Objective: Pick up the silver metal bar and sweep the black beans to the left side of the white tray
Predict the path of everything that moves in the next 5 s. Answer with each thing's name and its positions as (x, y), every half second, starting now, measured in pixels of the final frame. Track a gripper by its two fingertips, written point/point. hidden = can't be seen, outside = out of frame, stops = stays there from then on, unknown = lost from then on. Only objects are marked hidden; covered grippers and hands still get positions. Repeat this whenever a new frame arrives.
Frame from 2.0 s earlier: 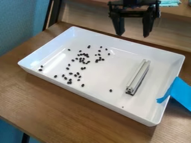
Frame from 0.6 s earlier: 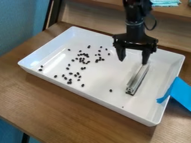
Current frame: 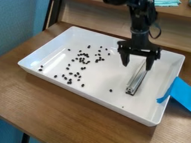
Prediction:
silver metal bar: (138, 77) (138, 77) (137, 78) (130, 75) (117, 70) (87, 65) (60, 61) (47, 53) (65, 39) (95, 43) (102, 61)
black beans: (80, 64) (80, 64) (80, 64) (80, 64) (80, 64) (75, 63) (68, 62) (62, 61) stops
black robot gripper: (126, 66)/(148, 70) (127, 70)/(148, 74) (128, 76)/(145, 79) (124, 74)/(136, 77) (112, 69)/(122, 73) (82, 64)/(92, 67) (56, 59)/(65, 62) (43, 52)/(53, 55) (60, 36)/(71, 40) (89, 42)/(101, 45) (96, 60)/(108, 62)

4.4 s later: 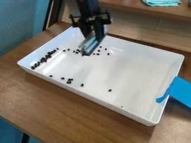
silver metal bar: (94, 40) (101, 58) (107, 76) (102, 79) (89, 73) (76, 66) (64, 58) (60, 53) (91, 62) (87, 69) (77, 71)
black beans: (62, 61) (62, 61) (62, 61) (62, 60) (63, 60) (63, 60) (60, 63) (57, 65) stops
white tray: (105, 72) (105, 72) (105, 72) (105, 72) (106, 71) (106, 72) (104, 74) (102, 76) stops
black robot gripper: (87, 39)/(99, 41) (95, 57)/(106, 59) (102, 74)/(113, 77) (97, 78)/(108, 80) (84, 72)/(95, 75) (71, 65)/(81, 68) (58, 57)/(69, 60) (55, 52)/(65, 54) (85, 61)/(96, 63) (81, 67)/(92, 69) (72, 69)/(82, 71)

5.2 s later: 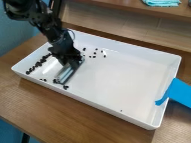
silver metal bar: (70, 69) (75, 62) (81, 55) (103, 50) (115, 58) (112, 61) (104, 58) (90, 55) (73, 53) (60, 53) (61, 56)
black beans: (56, 65) (54, 65) (53, 65) (52, 65) (52, 65) (53, 64) (54, 63) (52, 62) (48, 62) (44, 62) (43, 62)
black robot gripper: (65, 67)/(75, 70) (70, 60)/(81, 63) (75, 53)/(86, 55) (97, 50)/(108, 51) (110, 58)/(120, 59) (107, 60)/(118, 62) (99, 57)/(109, 58) (85, 54)/(95, 55) (67, 52)/(77, 53) (54, 51)/(64, 54) (55, 53)/(66, 56)

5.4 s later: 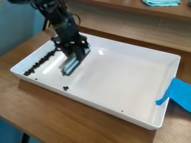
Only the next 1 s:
silver metal bar: (75, 61) (75, 69) (64, 73)
black robot gripper: (70, 59)/(80, 62) (70, 66)/(81, 69) (60, 70)/(70, 74)

